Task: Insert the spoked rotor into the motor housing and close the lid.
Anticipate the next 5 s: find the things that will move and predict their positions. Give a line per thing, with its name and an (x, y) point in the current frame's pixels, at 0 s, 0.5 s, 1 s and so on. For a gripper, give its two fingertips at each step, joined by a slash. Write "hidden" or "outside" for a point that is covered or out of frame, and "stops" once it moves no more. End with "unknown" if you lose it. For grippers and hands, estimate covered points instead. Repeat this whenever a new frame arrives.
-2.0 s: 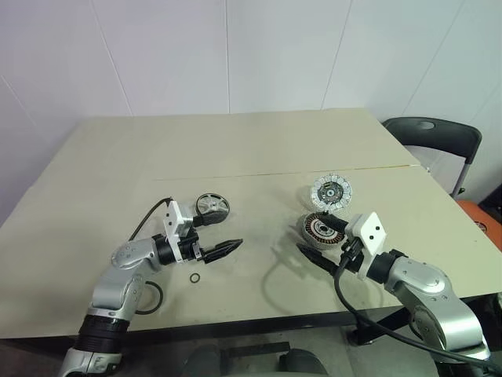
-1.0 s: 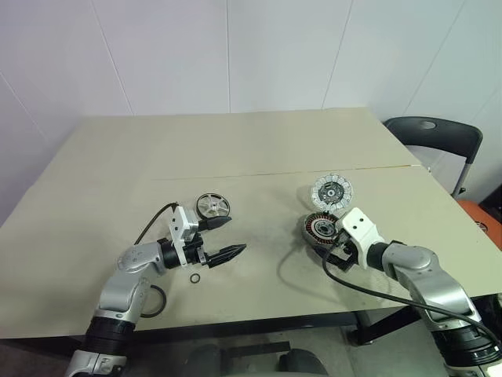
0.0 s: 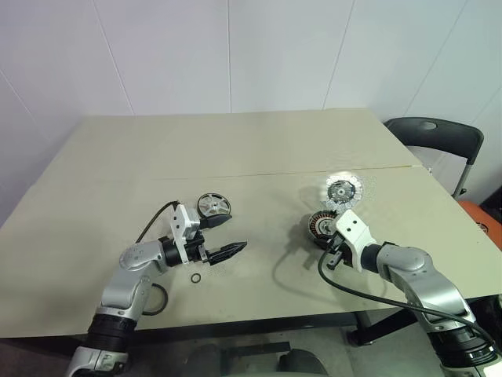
round motor housing: (327, 228) (312, 224) (278, 223) (259, 234) (259, 238) (258, 239) (258, 239) (259, 239) stops
motor lid with circuit board: (342, 192) (322, 186) (277, 183) (250, 194) (246, 199) (245, 200) (245, 200) (245, 201) (245, 201) (248, 201) (250, 200)
small black ring: (195, 278) (195, 278) (195, 278) (195, 278) (195, 278) (195, 278) (196, 278) (196, 278) (197, 277) (202, 261) (210, 236)
left gripper: (232, 216)/(248, 243) (229, 214)/(245, 240) (223, 212)/(239, 238) (219, 211)/(235, 237) (218, 211)/(233, 237) (211, 227)/(224, 256) (199, 251)/(211, 282) (197, 255)/(210, 285) (195, 259)/(209, 288) (203, 250)/(212, 269) (212, 230)/(216, 240)
right gripper: (329, 233)/(314, 240) (311, 231)/(299, 238) (280, 232)/(270, 241) (267, 241)/(257, 253) (263, 238)/(256, 256) (264, 226)/(262, 249) (275, 218)/(273, 240) (276, 215)/(275, 236) (277, 211)/(276, 233) (280, 212)/(278, 234) (284, 215)/(281, 235)

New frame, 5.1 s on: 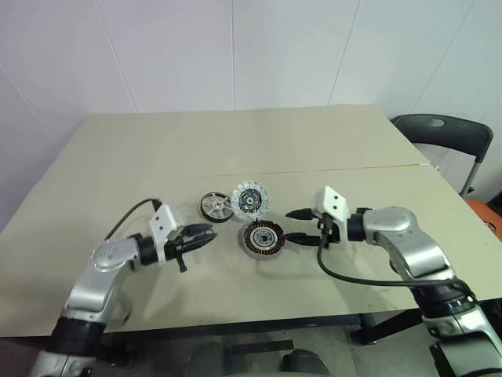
small black ring: (212, 231) (241, 225) (260, 230) (265, 232) stops
left gripper: (213, 225)/(217, 234) (242, 219)/(244, 228) (263, 223)/(263, 233) (267, 225)/(268, 235) (270, 227)/(271, 236) (275, 224)/(272, 235) (274, 223)/(272, 237) (271, 216)/(273, 240) (272, 207)/(277, 227) (277, 218)/(273, 223) (277, 223)/(273, 228)
right gripper: (285, 215)/(282, 236) (299, 230)/(293, 251) (302, 229)/(294, 249) (302, 229)/(294, 249) (302, 230)/(293, 249) (301, 231)/(293, 250) (302, 231)/(293, 250) (302, 230)/(292, 249) (300, 230)/(290, 248) (296, 228)/(286, 247) (296, 228)/(286, 246)

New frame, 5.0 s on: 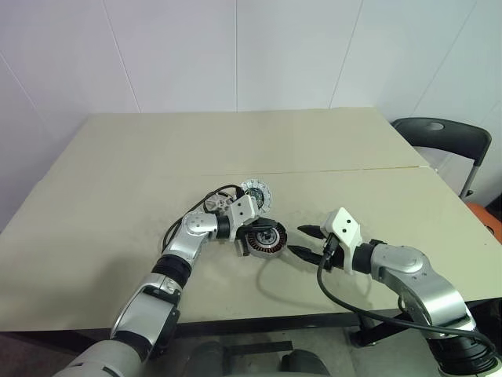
spoked rotor: (220, 206) (220, 206) (220, 206) (220, 206) (220, 206) (217, 206) (215, 206) (217, 206) (217, 199) (207, 183) (214, 173)
left gripper: (277, 223)/(273, 228) (277, 227)/(273, 232) (275, 228)/(272, 232) (274, 227)/(270, 232) (274, 226)/(270, 232) (257, 223)/(256, 227) (228, 210)/(230, 213) (223, 206)/(225, 209) (217, 197)/(220, 200) (202, 181)/(204, 186) (204, 171)/(206, 176)

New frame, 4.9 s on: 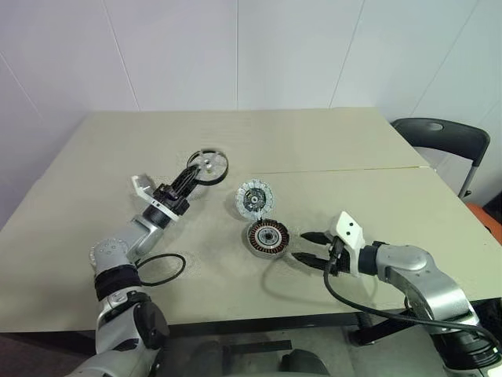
round motor housing: (267, 239) (267, 239) (267, 239) (268, 239) (269, 239) (268, 239) (254, 245) stops
motor lid with circuit board: (254, 200) (254, 200) (254, 200) (254, 200) (257, 199) (266, 202) (284, 217) (278, 211) (275, 210) stops
spoked rotor: (208, 167) (237, 200) (266, 232) (269, 231) (270, 232) (269, 233) (255, 238) (257, 246) stops
left gripper: (198, 165)/(200, 170) (227, 195)/(229, 200) (257, 225)/(258, 230) (262, 225)/(262, 229) (264, 224)/(265, 229) (268, 220)/(268, 226) (268, 221)/(268, 226) (264, 228)/(262, 232) (263, 205)/(263, 214) (267, 232)/(265, 237) (270, 230)/(267, 235)
right gripper: (300, 235)/(291, 254) (307, 231)/(298, 251) (314, 228)/(304, 247) (314, 230)/(304, 250) (315, 235)/(306, 253) (322, 239)/(312, 258) (323, 238)/(314, 258) (325, 236)/(315, 257) (322, 235)/(313, 254) (320, 234)/(311, 254) (319, 231)/(310, 251)

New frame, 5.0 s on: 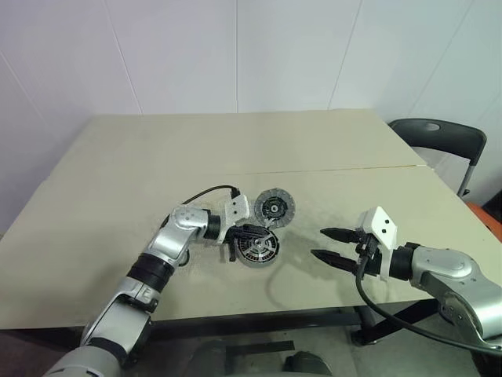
round motor housing: (257, 247) (255, 250) (252, 252) (249, 254) (250, 255) (246, 253) (245, 252) (242, 251) (241, 240) (244, 240) (255, 238)
motor lid with circuit board: (275, 208) (272, 209) (265, 211) (260, 213) (261, 211) (257, 210) (257, 210) (255, 209) (277, 223) (283, 225) (293, 226)
spoked rotor: (258, 245) (256, 248) (253, 250) (249, 252) (251, 252) (247, 250) (246, 250) (243, 248) (242, 237) (245, 236) (255, 235)
left gripper: (270, 230)/(267, 235) (269, 232)/(266, 237) (265, 236)/(262, 241) (261, 238)/(258, 242) (259, 230)/(258, 235) (223, 235)/(222, 238) stops
right gripper: (319, 231)/(310, 251) (319, 228)/(310, 247) (318, 228)/(309, 248) (314, 229)/(305, 249) (294, 232)/(290, 255) (267, 240)/(275, 265) (253, 234)/(266, 272) (256, 243)/(266, 262) (256, 244)/(259, 254) (263, 243)/(264, 252) (273, 242)/(272, 250)

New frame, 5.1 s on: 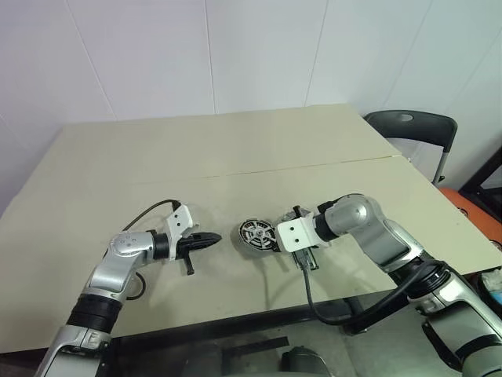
motor lid with circuit board: (296, 226) (297, 225) (295, 223) (295, 223) (288, 221) (287, 222) (284, 223) (281, 222) (288, 222) (285, 221) (281, 220)
right gripper: (275, 241)/(274, 250) (261, 206)/(262, 221) (274, 195)/(275, 207) (308, 216)/(308, 221) (299, 203)/(300, 206) (293, 203)/(294, 206) (287, 204)/(288, 208) (276, 203)/(276, 206) (269, 189)/(270, 193) (281, 192)/(281, 196) (289, 219)/(290, 224)

